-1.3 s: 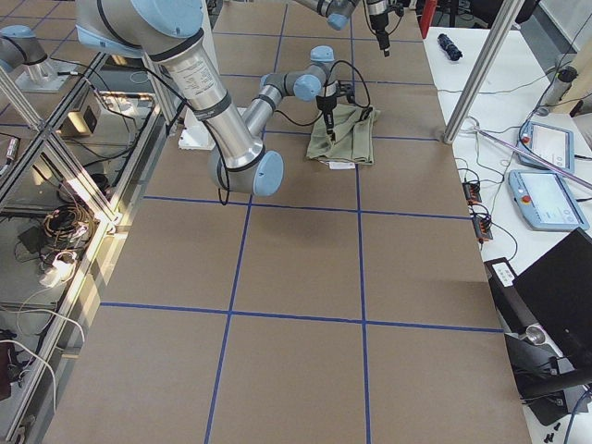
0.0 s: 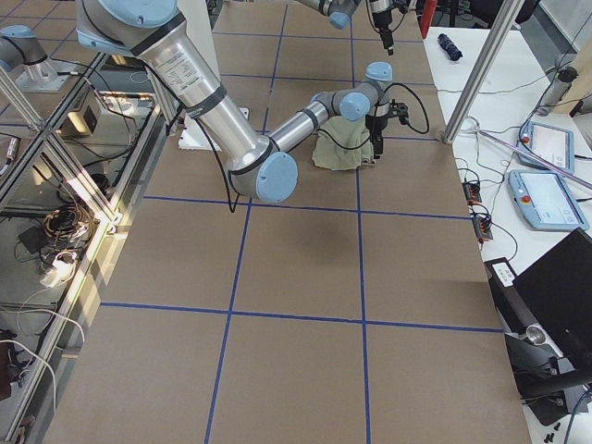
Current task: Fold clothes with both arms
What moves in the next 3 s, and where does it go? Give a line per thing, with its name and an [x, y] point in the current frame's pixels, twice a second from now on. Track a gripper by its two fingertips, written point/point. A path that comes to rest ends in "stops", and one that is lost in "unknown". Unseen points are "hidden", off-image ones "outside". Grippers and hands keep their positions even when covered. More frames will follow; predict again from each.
robot's left gripper: [385, 49]/[389, 55] [381, 29]/[378, 37] outside/[377, 3] outside outside outside/[337, 2] outside/[331, 4]
robot's right gripper: [372, 143]/[376, 159] [378, 168]/[384, 189] [360, 238]/[373, 265] [335, 271]/[345, 302] [319, 286]/[321, 319] [310, 292]/[309, 326] [319, 286]/[315, 319]

